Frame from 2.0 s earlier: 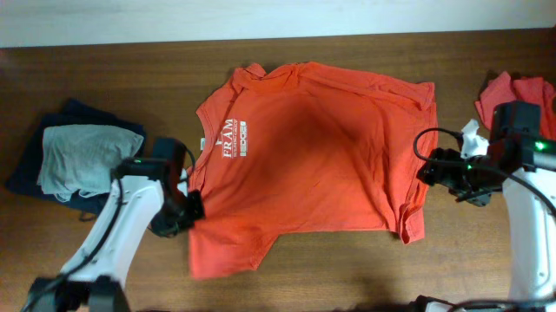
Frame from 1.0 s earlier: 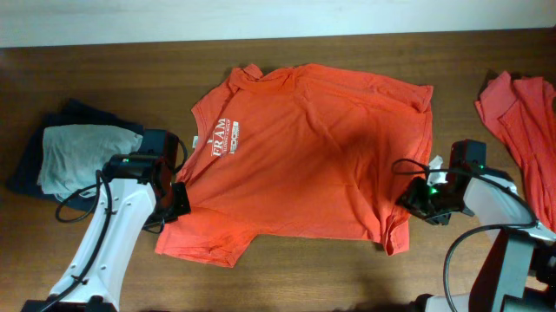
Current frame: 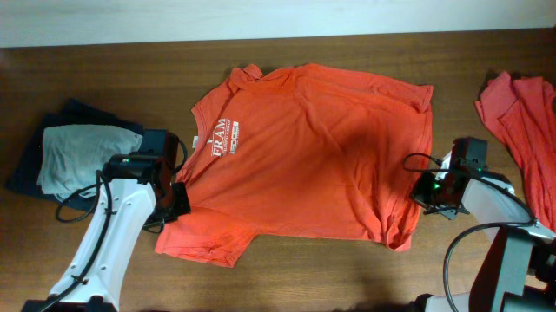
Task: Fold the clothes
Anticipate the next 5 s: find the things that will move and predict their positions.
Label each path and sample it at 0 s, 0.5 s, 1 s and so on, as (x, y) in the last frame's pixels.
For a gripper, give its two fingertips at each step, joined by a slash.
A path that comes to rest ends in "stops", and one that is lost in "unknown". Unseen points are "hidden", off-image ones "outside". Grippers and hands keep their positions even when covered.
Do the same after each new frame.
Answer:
robot's right gripper: (418, 199)/(418, 199) (405, 190)/(418, 198) (400, 188)/(413, 196) (408, 186)/(410, 187) (442, 181)/(450, 187) (422, 168)/(430, 175) (416, 184)/(426, 190) (422, 191)/(423, 191) (438, 179)/(438, 179) (456, 166)/(462, 170) (446, 149)/(449, 151)

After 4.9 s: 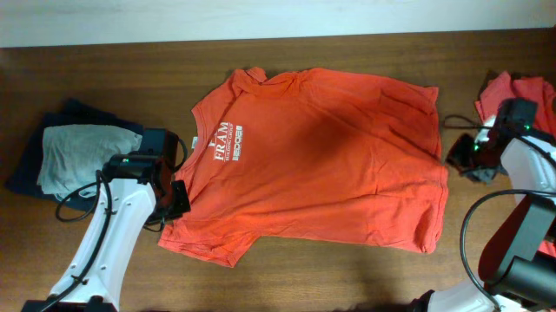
orange T-shirt with white logo: (313, 165) (313, 165) (318, 161) (324, 157) (328, 153) stops
robot's left gripper: (161, 215)/(170, 213) (191, 192)/(202, 190) (210, 183)/(222, 184) (208, 180)/(227, 182) (208, 185)/(225, 186) (185, 178)/(208, 183) (193, 193)/(214, 195) (204, 190)/(224, 194) stops
robot's right gripper: (446, 160)/(458, 168) (417, 113)/(418, 113) (407, 116)/(408, 117) (412, 107)/(420, 111) (447, 88)/(460, 96) (462, 140)/(488, 154) (445, 200)/(462, 223) (444, 215)/(456, 239) (453, 219)/(461, 234) (467, 224)/(474, 236) (474, 215)/(480, 226)

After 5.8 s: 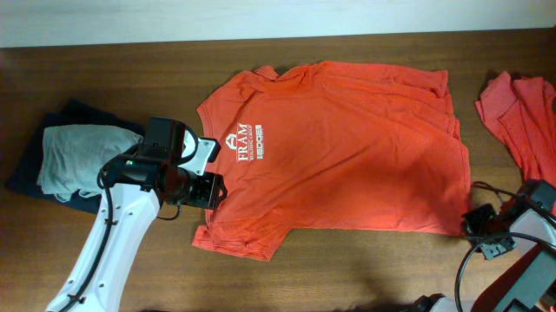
orange T-shirt with white logo: (330, 155) (330, 155) (330, 155) (330, 155) (329, 155) (328, 156) (331, 154) (335, 150) (335, 150) (336, 147) (337, 140)
robot's left gripper: (204, 190)/(225, 194) (203, 197)/(224, 200) (222, 222)/(242, 229) (236, 230)/(259, 246) (244, 237)/(263, 257) (251, 255)/(251, 255) (248, 212)/(250, 215) (234, 203)/(237, 205) (235, 202)/(237, 204) (233, 205)/(235, 206) (241, 172)/(242, 173)
robot's right gripper: (465, 230)/(470, 238) (468, 222)/(473, 232) (481, 187)/(489, 209) (469, 189)/(478, 211) (469, 189)/(478, 211) (468, 190)/(478, 211) (461, 197)/(471, 218) (455, 216)/(469, 241) (460, 226)/(464, 232) (480, 224)/(483, 228) (485, 206)/(487, 210)

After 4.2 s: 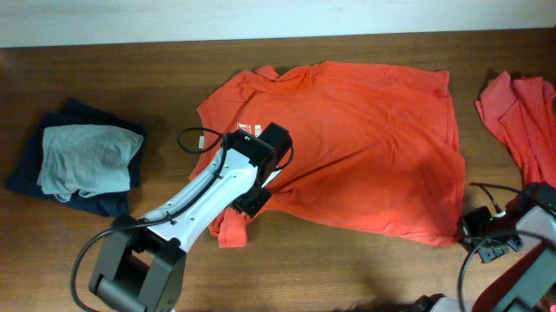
orange T-shirt with white logo: (335, 151) (337, 145) (337, 137) (337, 135) stops
robot's left gripper: (234, 203)/(237, 205) (235, 199)/(236, 200) (240, 158)/(241, 159) (244, 147)/(246, 149) (231, 149)/(233, 150) stops
robot's right gripper: (456, 236)/(458, 239) (486, 220)/(488, 224) (477, 190)/(479, 194) (459, 151)/(461, 156) (463, 150)/(464, 155) (421, 152)/(435, 169) (422, 158)/(426, 163) (422, 149)/(430, 160) (428, 159)/(436, 171) (435, 152)/(436, 152) (467, 149)/(481, 162)

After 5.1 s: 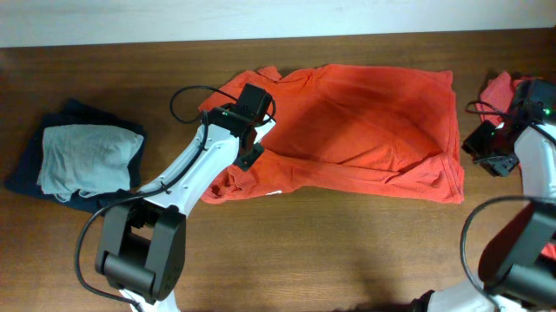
robot's left gripper: (234, 148)/(236, 150) (234, 148)/(237, 151) (234, 148)/(237, 151) (234, 148)/(237, 151) (234, 148)/(237, 151) (233, 149)/(237, 152) (233, 147)/(237, 150) (231, 124)/(240, 131) (226, 147)/(239, 156) (235, 164)/(248, 174) (232, 169)/(244, 176)
robot's right gripper: (466, 151)/(481, 164) (432, 151)/(447, 163) (435, 155)/(445, 162) (436, 155)/(448, 164) (437, 153)/(446, 160) (444, 162)/(444, 162) (463, 154)/(464, 154) (462, 146)/(463, 146) (452, 142)/(469, 162) (449, 147)/(467, 167) (448, 148)/(466, 169)

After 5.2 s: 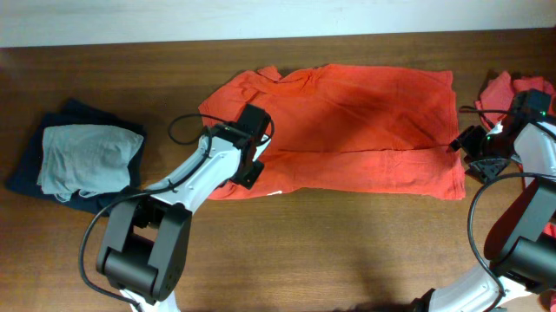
robot's left gripper: (237, 172)/(237, 172) (222, 133)/(222, 133) (211, 114)/(212, 115) (186, 117)/(212, 129) (204, 168)/(230, 169) (216, 136)/(218, 136) (214, 131)/(225, 133) (237, 136)/(244, 138) (259, 118)/(264, 120) (248, 131)/(258, 134) (249, 144)/(258, 151)
robot's right gripper: (447, 150)/(465, 171) (446, 152)/(464, 173) (446, 153)/(464, 174) (444, 158)/(463, 178) (442, 161)/(462, 180) stops

